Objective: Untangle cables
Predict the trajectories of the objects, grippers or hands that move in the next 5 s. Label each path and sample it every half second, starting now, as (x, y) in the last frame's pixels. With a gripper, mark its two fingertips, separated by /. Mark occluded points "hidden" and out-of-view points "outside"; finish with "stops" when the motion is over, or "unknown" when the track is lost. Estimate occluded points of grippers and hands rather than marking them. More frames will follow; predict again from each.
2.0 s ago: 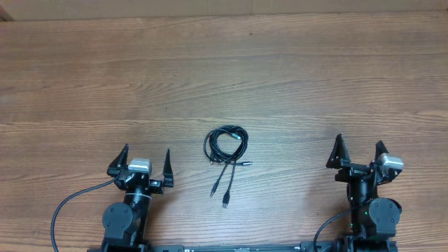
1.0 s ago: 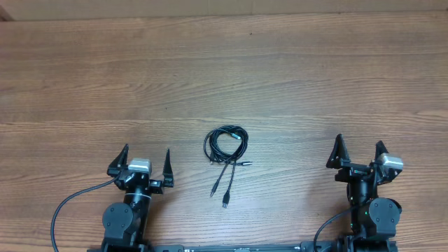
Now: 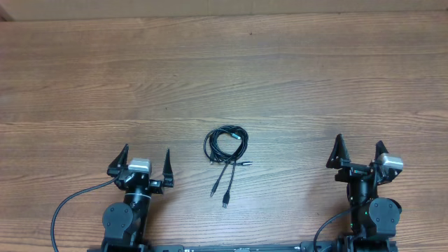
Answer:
robot's left gripper: (130, 146)/(168, 150) (130, 146)/(168, 150) (130, 146)/(168, 150) (130, 146)/(168, 150) (130, 146)/(168, 150) (130, 146)/(168, 150) (133, 146)/(168, 148) (131, 146)/(159, 142) stops

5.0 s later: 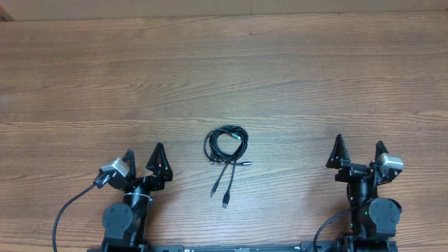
robot's left gripper: (133, 150)/(160, 144) (133, 150)/(160, 144) (135, 147)/(163, 144) (136, 146)/(166, 145) (136, 147)/(167, 146) (137, 141)/(168, 138) (140, 130)/(173, 129) (139, 127)/(174, 126) (148, 120)/(182, 124) (143, 115)/(178, 118) (135, 112)/(172, 114)

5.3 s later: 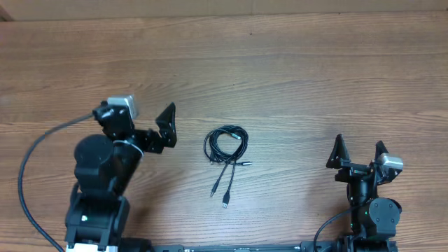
black cable bundle: (227, 154) (227, 154) (227, 154) (227, 154) (227, 155) (227, 156) (227, 150) (225, 141) (226, 141) (230, 149) (234, 157)
robot's left gripper: (135, 103)/(173, 105) (175, 111)/(208, 117) (190, 132)/(221, 137) (191, 135)/(222, 139) (200, 135)/(228, 140) (209, 142)/(219, 144) (213, 134)/(213, 134) (209, 124)/(209, 124) (197, 138)/(198, 137) (205, 152)/(232, 144) (222, 119)/(234, 137)

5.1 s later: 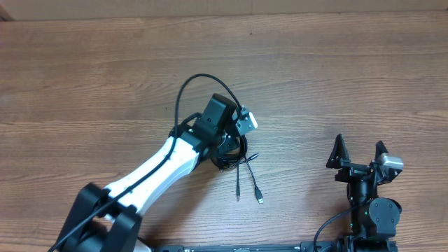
black cable bundle: (235, 158) (245, 151) (254, 145) (262, 139) (261, 135) (255, 127) (252, 128) (251, 129) (252, 129) (254, 130) (257, 131)
robot's left gripper: (224, 120)/(233, 139) (238, 128)/(242, 143) (241, 133)/(242, 133) (242, 122)/(243, 122) (240, 127)/(240, 127) (234, 129)/(235, 129) (218, 141)/(233, 134) (215, 126)/(236, 130) (221, 130)/(230, 132) (226, 130)/(226, 130) (237, 128)/(237, 128)
robot's right gripper: (340, 136)/(377, 142) (340, 136)/(377, 142) (340, 136)/(377, 142) (340, 136)/(377, 142) (340, 136)/(377, 142) (340, 136)/(377, 142) (328, 138)/(360, 139) (305, 151)/(320, 148) (279, 136)/(294, 145) (263, 137)/(277, 147) (265, 139)/(274, 149)

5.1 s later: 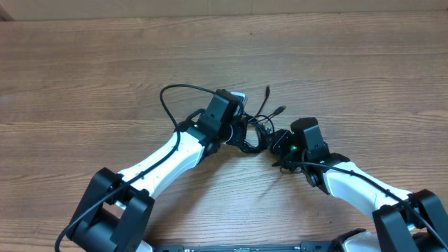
black cable bundle: (258, 131) (261, 132) (252, 128) (260, 142) (249, 141) (249, 141) (249, 141) (239, 130) (224, 123) stops
robot's left gripper: (241, 128)/(241, 128) (254, 129)/(254, 129) (241, 120)/(241, 120) (257, 131)/(257, 131) (207, 132)/(231, 127) (219, 159)/(239, 143) (226, 159)/(233, 147) (208, 119)/(208, 118) (199, 107)/(199, 108) (207, 111)/(208, 111) (210, 109)/(210, 109)
robot's right gripper: (264, 139)/(272, 148) (268, 147)/(268, 147) (289, 136)/(289, 136) (293, 135)/(308, 144) (282, 139)/(300, 149) (281, 141)/(301, 152) (281, 143)/(301, 155) (279, 143)/(298, 155) (262, 132)/(275, 116) (237, 141)/(254, 127) (233, 150)/(234, 149)

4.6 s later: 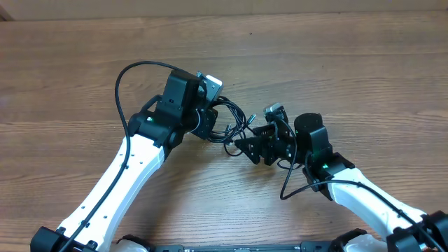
black cable bundle: (227, 125) (226, 123) (230, 119) (235, 120) (241, 118) (241, 115) (241, 113) (245, 113) (240, 115) (240, 121) (240, 122)
robot's left gripper: (209, 111)/(209, 112) (205, 108)/(206, 109) (211, 104)/(211, 104) (216, 106)/(217, 107) (222, 107)/(223, 107) (222, 104)/(222, 104) (217, 101)/(217, 101) (228, 99)/(228, 100) (219, 102)/(219, 103) (221, 108)/(221, 108) (225, 107)/(225, 107)
robot's right gripper: (237, 143)/(253, 131) (233, 150)/(234, 149) (233, 149)/(238, 147) (239, 139)/(253, 134) (243, 141)/(244, 141) (247, 136)/(252, 135) (241, 144)/(242, 144) (238, 154)/(240, 153) (244, 160)/(268, 159) (254, 122)/(267, 134) (252, 103)/(255, 122)

